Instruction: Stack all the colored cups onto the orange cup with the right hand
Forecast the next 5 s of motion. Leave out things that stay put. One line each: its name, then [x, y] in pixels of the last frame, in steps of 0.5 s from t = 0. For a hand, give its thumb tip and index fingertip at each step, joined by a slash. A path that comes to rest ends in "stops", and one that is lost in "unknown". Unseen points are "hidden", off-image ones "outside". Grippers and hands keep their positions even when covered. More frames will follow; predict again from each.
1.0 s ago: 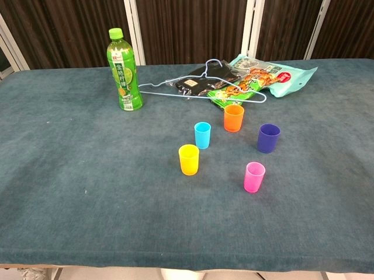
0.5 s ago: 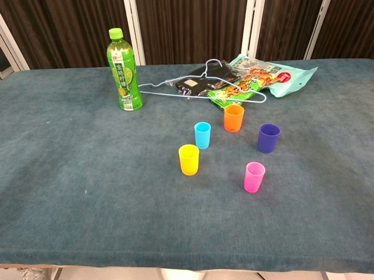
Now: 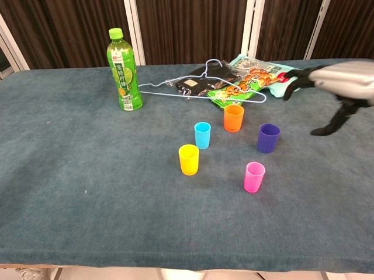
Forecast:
dark purple cup: [268, 138] [268, 138] [265, 129] [249, 97] [247, 109] [250, 120] [250, 120] hidden [250, 120] stops
orange cup: [234, 118] [234, 118] [234, 118] [234, 118] [242, 120] [249, 122] [249, 122] hidden [249, 122] stops
yellow cup: [189, 159] [189, 159] [189, 159] [189, 159] [189, 159] [189, 159] [189, 159] [189, 159] [187, 154] [240, 83] [253, 102]
right robot hand: [312, 133]/[286, 99] [275, 146]/[258, 123] [271, 135]/[260, 116] [256, 102]/[248, 83] [246, 106]/[237, 79] [245, 108]/[228, 69] [223, 132]/[202, 97] [205, 162]/[182, 135] [194, 160]/[183, 141] [245, 90]/[239, 71] [258, 108]/[251, 89]

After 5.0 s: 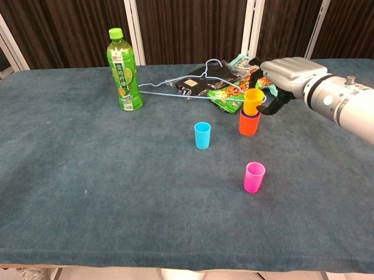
yellow cup: [253, 102] [250, 119] hidden hidden [250, 119] stops
light blue cup: [202, 135] [202, 135] [202, 135] [204, 133] [227, 92] [255, 97] [251, 113] [250, 118] stops
pink cup: [254, 177] [254, 177] [254, 177] [254, 177] [254, 177] [254, 177] [254, 177] [254, 177] [254, 177] [255, 177] [246, 111]
right robot hand: [258, 108]/[251, 89] [250, 121]/[234, 86] [213, 138]/[199, 116] [207, 137]/[201, 120] [230, 97]/[225, 78] [259, 102]/[253, 84] [259, 123]/[243, 99] [278, 169]/[239, 127] [272, 182]/[243, 154] [263, 183]/[247, 167] [254, 119]/[242, 102]

